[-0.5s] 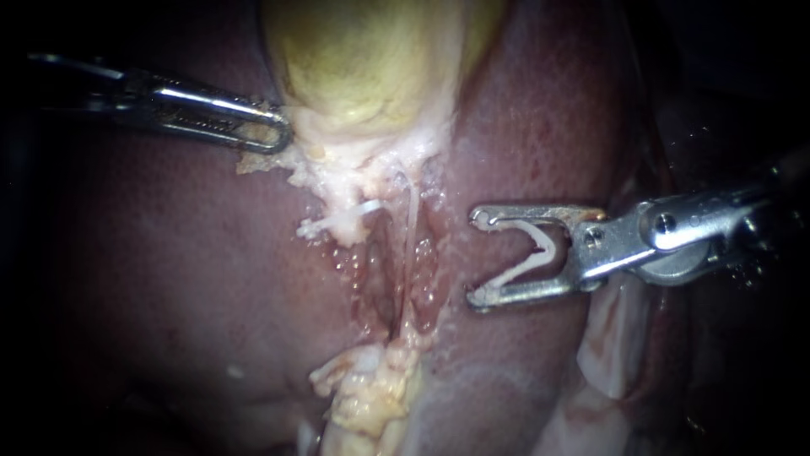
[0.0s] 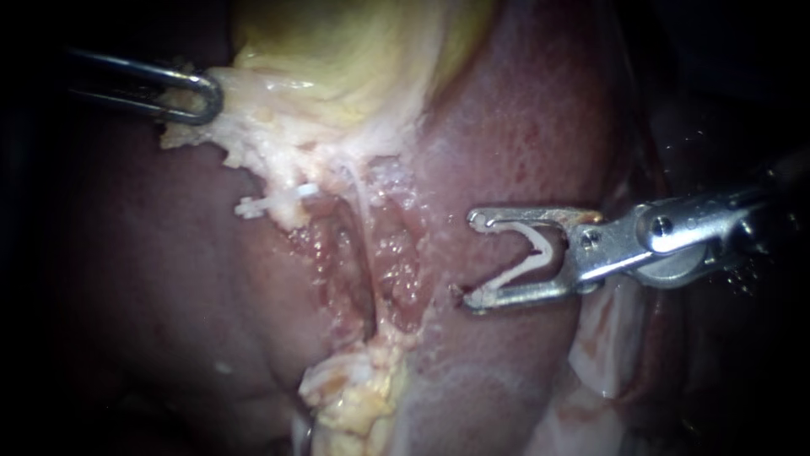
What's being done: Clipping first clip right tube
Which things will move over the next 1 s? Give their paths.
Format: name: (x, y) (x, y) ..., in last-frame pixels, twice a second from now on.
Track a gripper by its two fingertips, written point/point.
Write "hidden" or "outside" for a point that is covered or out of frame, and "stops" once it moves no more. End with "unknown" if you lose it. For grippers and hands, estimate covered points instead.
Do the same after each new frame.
white surgical clip: (516, 256) (449, 280) (389, 314)
right gripper: (470, 218)/(464, 301) (409, 247)/(399, 323) (348, 286)/(346, 352)

